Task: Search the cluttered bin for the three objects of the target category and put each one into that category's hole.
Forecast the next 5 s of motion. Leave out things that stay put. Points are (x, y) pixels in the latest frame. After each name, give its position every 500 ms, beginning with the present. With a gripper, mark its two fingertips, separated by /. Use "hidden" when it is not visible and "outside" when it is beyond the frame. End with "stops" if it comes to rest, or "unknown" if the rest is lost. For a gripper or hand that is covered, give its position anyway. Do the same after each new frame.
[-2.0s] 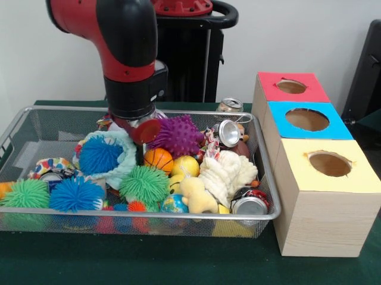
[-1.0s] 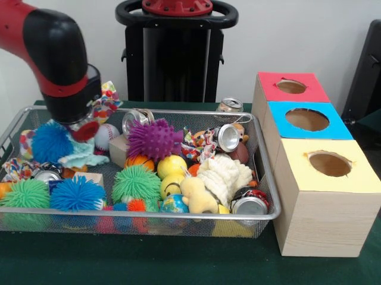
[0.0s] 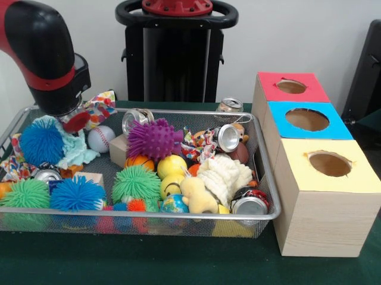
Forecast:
gripper: (72, 137)/(72, 137) (77, 141)/(64, 130) (73, 138)/(60, 127) (63, 134)/(50, 123) (58, 142)/(45, 131) (52, 165)/(39, 153) (44, 190)/(32, 178) (37, 191)/(24, 178) (31, 195)/(18, 182) (36, 206)/(23, 193) (45, 205)/(33, 193)

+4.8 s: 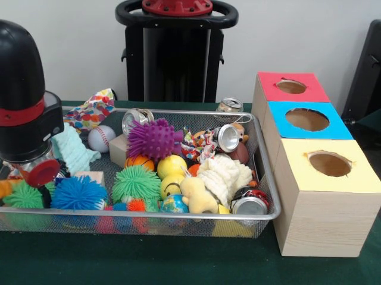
blue spiky ball: (79, 198) (81, 197) (96, 195) (117, 190) (132, 191) (142, 192) (144, 191) stops
purple spiky ball: (154, 140) (154, 140) (154, 140) (161, 138) (162, 137) (161, 137) (159, 138) stops
green spiky ball: (28, 200) (32, 199) (41, 198) (52, 197) (60, 199) stops
green spiky ball: (136, 186) (136, 186) (140, 186) (149, 184) (153, 184) (151, 183) stops
gripper: (45, 205)/(32, 193) (47, 204)/(35, 191) (71, 201)/(59, 190) (104, 189)/(92, 177) (112, 182)/(100, 171) (128, 176)/(115, 165) (158, 165)/(143, 154) (164, 165)/(149, 154) (179, 166)/(164, 154) (214, 169)/(199, 157) (213, 177)/(200, 164)

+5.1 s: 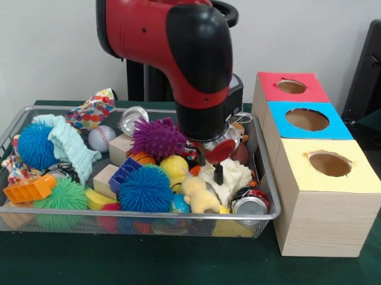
clear plastic bottle with blue label: hidden hidden hidden (156, 133) (147, 135) (147, 135) (149, 135) stops
cream cloth: (225, 179) (225, 182) (216, 180) (184, 172) (149, 167) (150, 167) (150, 166) (159, 161) (175, 161) (173, 167) (166, 172)
light blue cloth: (70, 146) (70, 146) (68, 145) (60, 141) (35, 144) (37, 144) (39, 144) (43, 145) stops
blue spiky ball: (39, 145) (39, 145) (39, 145) (34, 145) (12, 148) (13, 148) (15, 148) (18, 148) stops
blue spiky ball: (145, 191) (144, 191) (134, 191) (102, 192) (95, 193) stops
purple spiky ball: (158, 139) (155, 139) (141, 139) (105, 138) (94, 134) stops
green spiky ball: (61, 200) (61, 200) (57, 201) (43, 204) (36, 203) stops
green spiky ball: (149, 184) (149, 184) (139, 184) (109, 184) (100, 185) stops
small orange basketball: (142, 164) (140, 164) (126, 164) (88, 165) (60, 163) (61, 163) (63, 164) (68, 166) stops
yellow ball: (174, 169) (171, 169) (158, 169) (118, 166) (87, 162) (89, 162) (92, 163) (98, 165) stops
polka dot cloth: (91, 111) (91, 111) (90, 110) (85, 109) hidden hidden (78, 110) (82, 107) stops
gripper: (212, 178)/(199, 165) (209, 176)/(209, 176) (203, 176)/(203, 176) (127, 170)/(127, 170) (96, 175)/(96, 175) (99, 175)/(99, 175) (107, 155)/(107, 155) (137, 143)/(137, 143) (167, 141)/(167, 141) (179, 147)/(165, 135) (172, 148)/(158, 136)

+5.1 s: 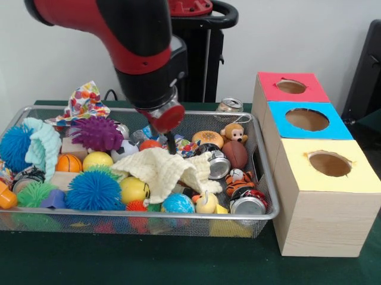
gripper: (166, 147)/(152, 135) (131, 136)/(119, 124) (136, 125)/(125, 113) (151, 126)/(139, 114) (154, 136)/(143, 125) (163, 140)/(151, 129) (163, 139)/(151, 129) (161, 133)/(149, 123) (160, 130)/(148, 119) (157, 120)/(146, 110) (156, 111)/(145, 101)

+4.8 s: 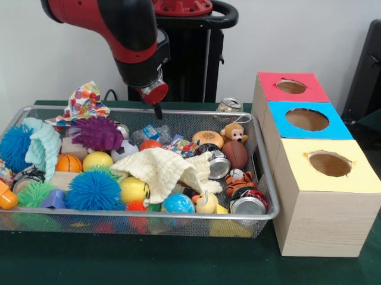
gripper: (156, 111)/(145, 101) (154, 115)/(143, 105) (153, 115)/(142, 105) (152, 109)/(141, 99) (154, 105)/(143, 95) (155, 112)/(143, 103) (155, 121)/(142, 112) (155, 122)/(142, 113) (155, 122)/(142, 113) (154, 118)/(141, 109) (146, 112)/(132, 103)

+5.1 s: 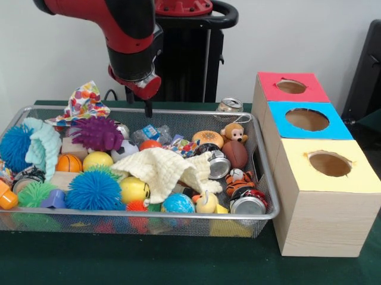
gripper: (144, 112)/(131, 103) (142, 117)/(128, 108) (155, 123)/(141, 114) (160, 125)/(145, 117) (162, 127)/(147, 120) (164, 140)/(149, 132) (166, 143)/(151, 136) (166, 145)/(151, 138) (165, 147)/(149, 139) (162, 149)/(146, 141) (161, 144)/(145, 136)

